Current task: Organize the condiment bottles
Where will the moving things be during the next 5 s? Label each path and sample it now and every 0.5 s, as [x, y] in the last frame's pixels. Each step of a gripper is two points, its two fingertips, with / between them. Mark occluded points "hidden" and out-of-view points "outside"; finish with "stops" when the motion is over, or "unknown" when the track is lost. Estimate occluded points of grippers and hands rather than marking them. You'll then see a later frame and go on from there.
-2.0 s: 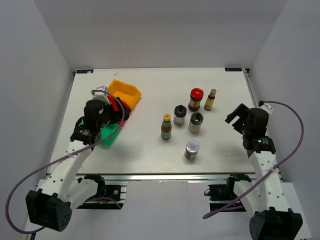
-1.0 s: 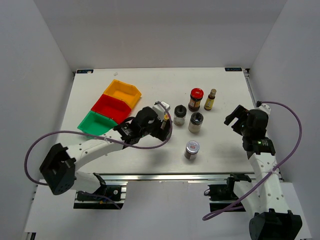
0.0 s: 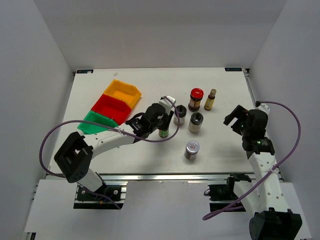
green-label sauce bottle with yellow cap: [164, 125] [145, 104] [121, 78] [119, 85] stops
small yellow-label bottle: [210, 100] [210, 100] [210, 100] [210, 100] [210, 100] [210, 100] [210, 100] [210, 100] [209, 100] [199, 100] [189, 99]
robot's left gripper: [162, 117]/[170, 121] [139, 92]/[148, 94] [115, 69]/[123, 69] [116, 77]/[124, 78] [115, 78]/[123, 79] [109, 75]/[125, 76] [105, 73]/[122, 72] [113, 97]/[128, 95] [116, 97]/[131, 97] [134, 97]/[147, 103] [167, 97]/[176, 110]
robot's right gripper: [227, 117]/[240, 125] [227, 117]/[241, 125] [228, 118]/[241, 126] [228, 118]/[241, 127] [227, 117]/[241, 125] [219, 111]/[234, 116] [212, 91]/[226, 95] [209, 89]/[220, 92] [213, 91]/[218, 92] [219, 87]/[224, 88] [198, 81]/[204, 80]

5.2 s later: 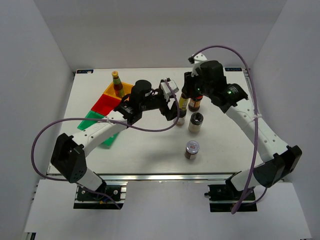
small yellow-label bottle: [184, 99] [175, 103] [174, 104] [165, 101] [141, 95] [128, 91] [127, 92] hidden hidden [127, 92] [127, 92]
robot's left gripper: [177, 97]/[184, 112] [178, 97]/[184, 107] [177, 98]/[181, 105] [171, 97]/[176, 102] [132, 81]/[140, 82] [126, 80]/[133, 81] [125, 85]/[132, 86] [124, 86]/[131, 87] [121, 89]/[132, 89] [118, 87]/[133, 87] [120, 84]/[136, 84]
robot's right gripper: [183, 90]/[188, 88] [174, 95]/[179, 93] [174, 93]/[179, 92] [173, 90]/[189, 86] [197, 75]/[216, 75] [201, 76]/[219, 76] [199, 78]/[216, 77] [199, 80]/[216, 78] [199, 80]/[216, 79] [197, 83]/[214, 81] [199, 99]/[215, 99]

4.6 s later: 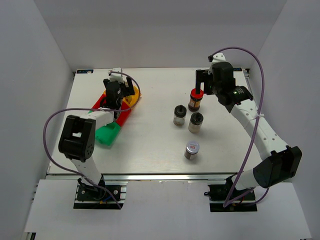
robot's left gripper: [117, 85]/[132, 84] [132, 89]/[147, 92] [162, 115]/[174, 123] [171, 110]/[183, 119] [175, 104]/[187, 112] [175, 106]/[185, 112] [139, 91]/[153, 94] [99, 94]/[111, 92] [99, 96]/[111, 94] [100, 101]/[112, 98] [97, 102]/[112, 98]
robot's right gripper: [197, 86]/[214, 84] [202, 104]/[219, 105] [210, 115]/[227, 119] [214, 113]/[230, 118] [214, 113]/[230, 118] [213, 113]/[229, 117] [212, 113]/[228, 117] [212, 113]/[228, 117] [212, 114]/[228, 118] stops

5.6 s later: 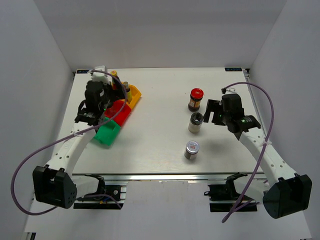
black-lid shaker with beige contents: [195, 122] [195, 122] [195, 122] [195, 122] [193, 121] hidden hidden [118, 106] [118, 107] stops
robot's left gripper: [108, 89]/[125, 87] [161, 110]/[175, 118] [187, 115]/[199, 125] [190, 113]/[203, 122] [190, 113]/[200, 120] [153, 97]/[166, 101] [114, 95]/[128, 94] [109, 101]/[122, 99] [108, 103]/[121, 101] [108, 105]/[120, 102] [106, 106]/[121, 102]
robot's right gripper: [205, 116]/[220, 118] [208, 117]/[224, 121] [216, 116]/[232, 123] stops

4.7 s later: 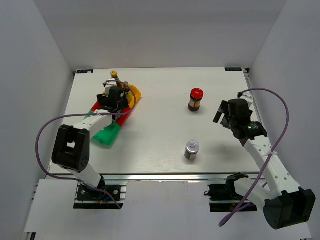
red-lid sauce jar: [195, 100] [195, 100] [195, 100] [195, 100] hidden [195, 100] [196, 99] [194, 100] [187, 103] [163, 108] [134, 111]
robot's left gripper: [106, 106]/[121, 103] [106, 100]/[122, 96] [162, 118]/[177, 127] [183, 135]/[196, 147] [181, 100]/[195, 108] [187, 97]/[200, 105] [190, 91]/[203, 98] [194, 89]/[204, 94] [190, 89]/[201, 95] [157, 98]/[170, 102] [105, 104]/[119, 99]
robot's right gripper: [218, 117]/[234, 123] [216, 117]/[233, 123] [213, 125]/[229, 131] [215, 129]/[230, 135] [215, 127]/[231, 134] stops

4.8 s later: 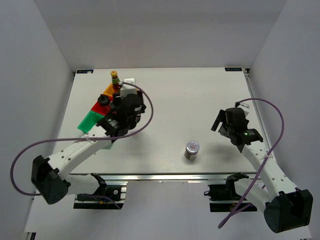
red-lid sauce jar: [134, 111] hidden hidden hidden hidden [93, 122] stops
robot's left gripper: [123, 102]/[138, 100] [91, 108]/[104, 102] [80, 113]/[92, 105] [81, 118]/[92, 110] [82, 119]/[92, 110] [79, 111]/[92, 99] [136, 104]/[153, 105] [179, 136]/[192, 147] [187, 140]/[199, 151] [187, 142]/[197, 150] [148, 127]/[161, 129]

